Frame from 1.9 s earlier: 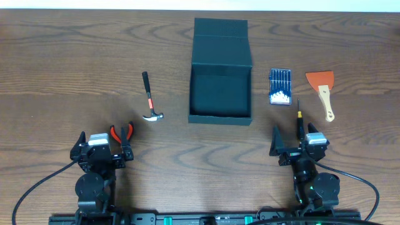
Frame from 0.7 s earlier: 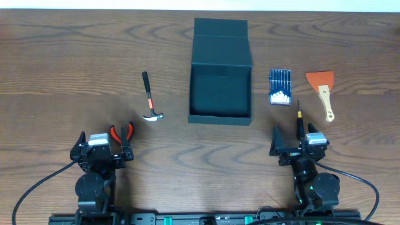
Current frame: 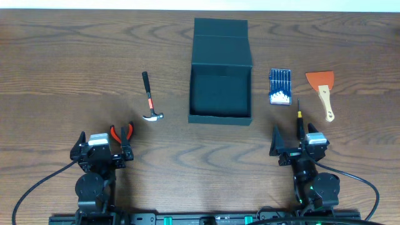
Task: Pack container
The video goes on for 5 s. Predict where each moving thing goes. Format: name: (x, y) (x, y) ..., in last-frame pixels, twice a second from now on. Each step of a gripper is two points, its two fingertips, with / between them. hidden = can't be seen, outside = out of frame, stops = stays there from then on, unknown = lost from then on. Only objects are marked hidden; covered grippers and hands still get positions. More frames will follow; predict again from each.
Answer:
right gripper: (276, 127)/(311, 124) (279, 125)/(314, 123) (286, 122)/(322, 121) (299, 87)/(336, 90) (302, 58)/(340, 60) (289, 64)/(325, 65) (274, 73)/(307, 74) (265, 76)/(297, 77) (265, 79)/(296, 80) (265, 81)/(295, 82) (267, 82)/(297, 84)

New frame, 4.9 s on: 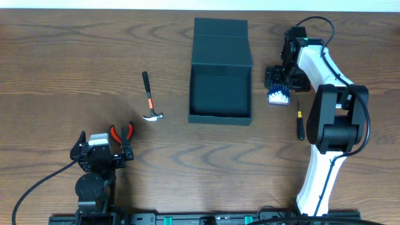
blue precision screwdriver set: (279, 86) (279, 86) (279, 87) (280, 88) (281, 88) (283, 65) (260, 53) (240, 59) (231, 70) (230, 83) (231, 92)
right gripper: (267, 82)/(297, 84) (267, 83)/(297, 84) (268, 83)/(295, 84) (269, 84)/(294, 84) (270, 84)/(292, 84) (272, 61)/(294, 61) (249, 50)/(271, 47) (227, 55)/(250, 51) (218, 65)/(242, 63) (217, 78)/(242, 77) (218, 86)/(242, 85)

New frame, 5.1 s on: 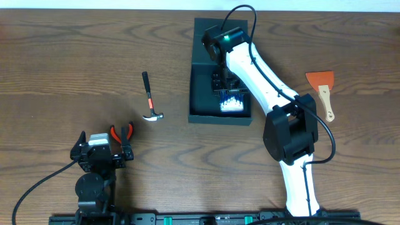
blue precision screwdriver set: (231, 93) (231, 98) stops
right gripper: (218, 88)/(242, 86) (219, 93)/(242, 91) (220, 96)/(242, 96) (216, 97)/(246, 96) (215, 97)/(246, 96) (216, 78)/(248, 78) (237, 56)/(271, 56) (286, 49)/(322, 51) (325, 43)/(363, 45) (304, 73)/(341, 74) (292, 108)/(324, 109)

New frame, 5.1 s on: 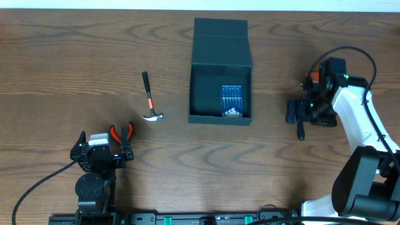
black and yellow screwdriver: (300, 121) (300, 121) (300, 121) (300, 121) (300, 121) (301, 121) (303, 120) (302, 106) (279, 74) (256, 79) (234, 85)
right gripper: (290, 115)/(321, 116) (289, 119)/(319, 120) (288, 122)/(316, 122) (291, 123)/(313, 123) (295, 123)/(309, 124) (299, 124)/(306, 124) (300, 124)/(306, 124) (298, 110)/(305, 110) (276, 82)/(283, 81) (254, 87)/(261, 85) (231, 91)/(238, 90)

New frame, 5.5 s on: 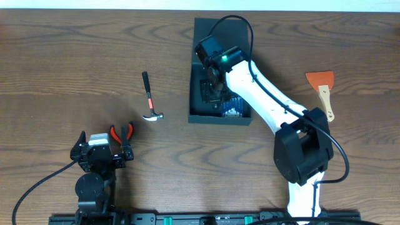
black and yellow screwdriver: (211, 90) (208, 97) hidden hidden (202, 99) stops
left gripper: (83, 131)/(123, 128) (83, 131)/(123, 128) (83, 131)/(123, 128) (83, 131)/(123, 128) (83, 131)/(123, 128) (83, 131)/(123, 128) (83, 131)/(123, 127) (84, 131)/(124, 125) (91, 116)/(130, 110) (110, 98)/(147, 92) (130, 103)/(165, 99)
right gripper: (209, 96)/(216, 94) (206, 102)/(212, 100) (201, 103)/(218, 99) (208, 81)/(230, 79) (234, 65)/(261, 64) (271, 61)/(303, 61) (280, 61)/(314, 63) stops

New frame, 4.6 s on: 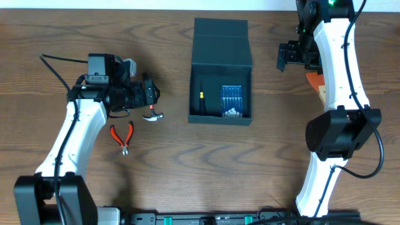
left gripper: (114, 95)/(151, 89) (134, 105)/(169, 101) (135, 108)/(167, 103) (137, 109)/(167, 104) (138, 109)/(168, 106) (139, 109)/(169, 108) (139, 110)/(169, 108) (140, 110)/(169, 109) (140, 111)/(169, 110) stops

